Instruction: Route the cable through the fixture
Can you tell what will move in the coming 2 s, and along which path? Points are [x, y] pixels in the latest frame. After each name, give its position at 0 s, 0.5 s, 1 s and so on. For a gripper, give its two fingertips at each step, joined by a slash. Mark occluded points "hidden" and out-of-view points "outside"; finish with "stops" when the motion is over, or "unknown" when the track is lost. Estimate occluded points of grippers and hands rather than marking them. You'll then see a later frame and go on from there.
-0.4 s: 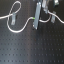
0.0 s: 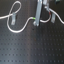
robot gripper: [48, 10]/[47, 8] [51, 8]/[51, 6] [51, 9]/[50, 7] [49, 9]/[48, 7] [48, 13]/[47, 11]

